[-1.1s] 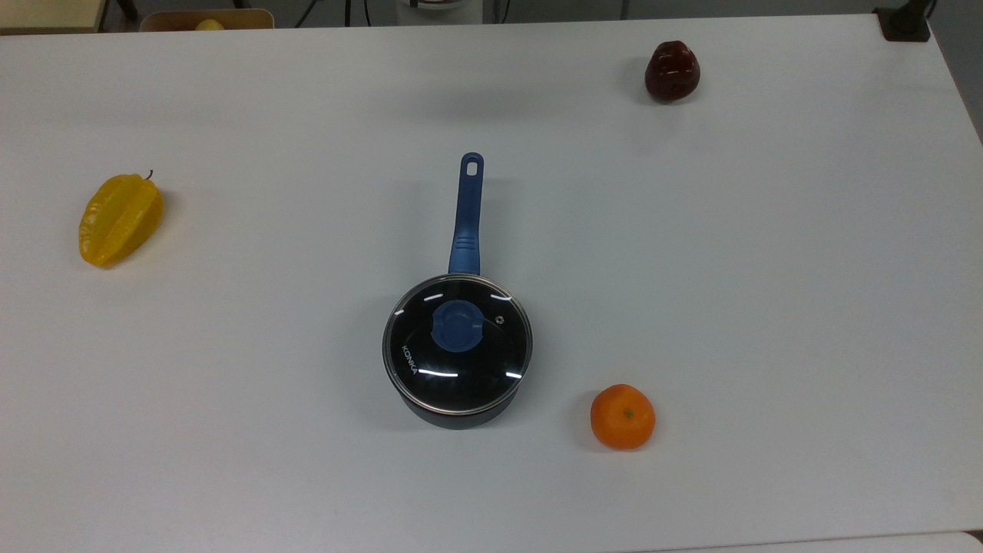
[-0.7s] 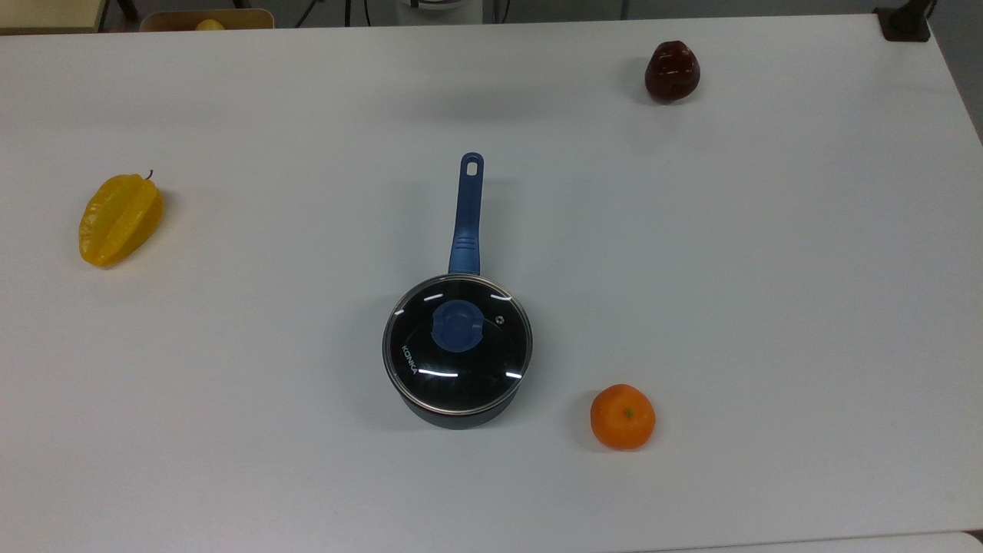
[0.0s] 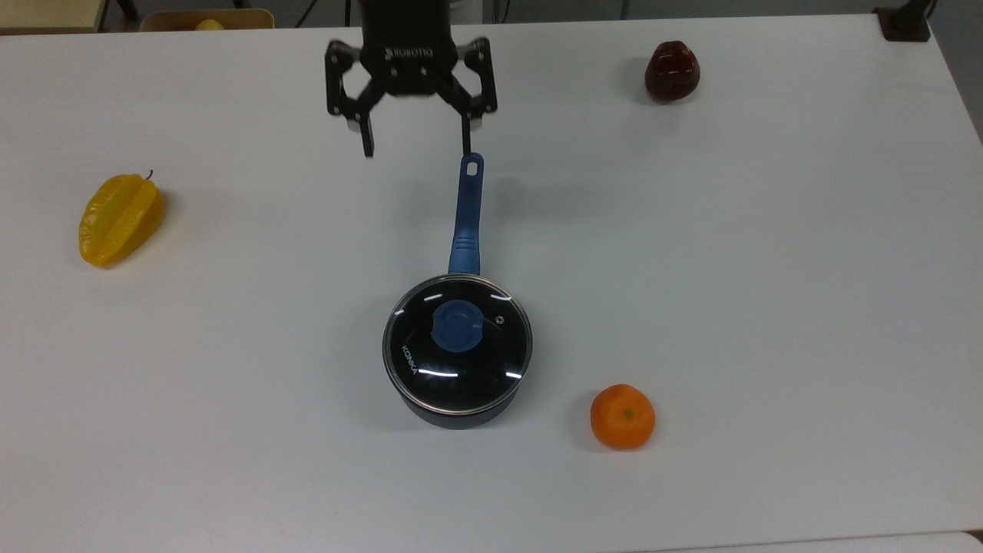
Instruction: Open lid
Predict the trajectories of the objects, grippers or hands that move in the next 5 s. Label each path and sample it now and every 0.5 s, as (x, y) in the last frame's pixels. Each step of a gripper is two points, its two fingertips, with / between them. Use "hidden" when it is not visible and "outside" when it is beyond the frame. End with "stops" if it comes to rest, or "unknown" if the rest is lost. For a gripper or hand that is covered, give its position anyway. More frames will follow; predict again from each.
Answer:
gripper: (371, 153)/(460, 151) (404, 262)/(487, 258) (410, 296)/(488, 294) (412, 316)/(488, 314) (427, 326)/(497, 323) (431, 330)/(493, 327) (425, 330)/(489, 328) (426, 331)/(488, 329) stops

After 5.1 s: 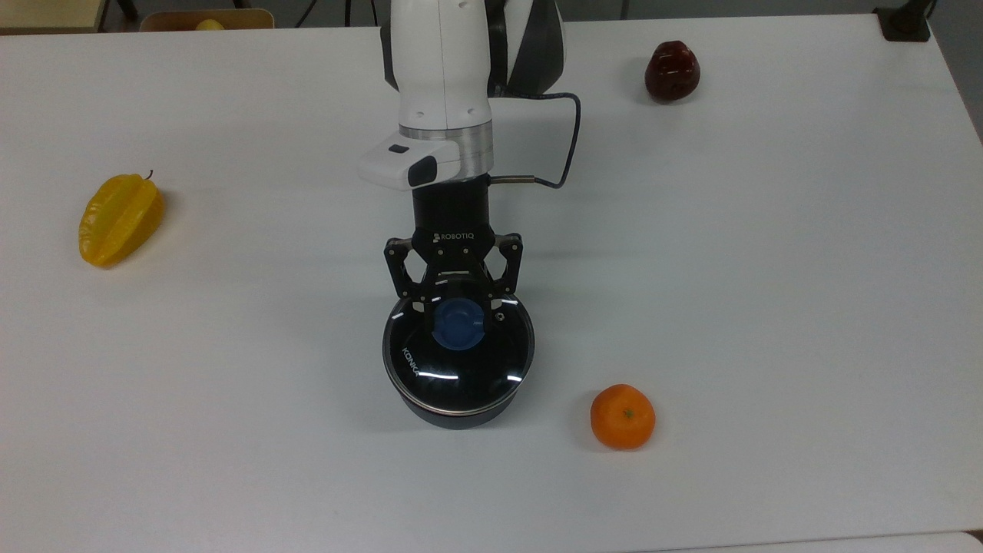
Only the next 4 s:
glass lid with blue knob: (459, 343) (419, 297) (375, 252) (356, 234) (355, 238) stops
gripper: (433, 329)/(485, 327) (404, 288)/(457, 289) (336, 229)/(383, 235) (331, 220)/(373, 227) (332, 224)/(374, 230) (331, 223)/(378, 231) (313, 207)/(378, 219) (306, 138)/(381, 153) (360, 16)/(442, 24)

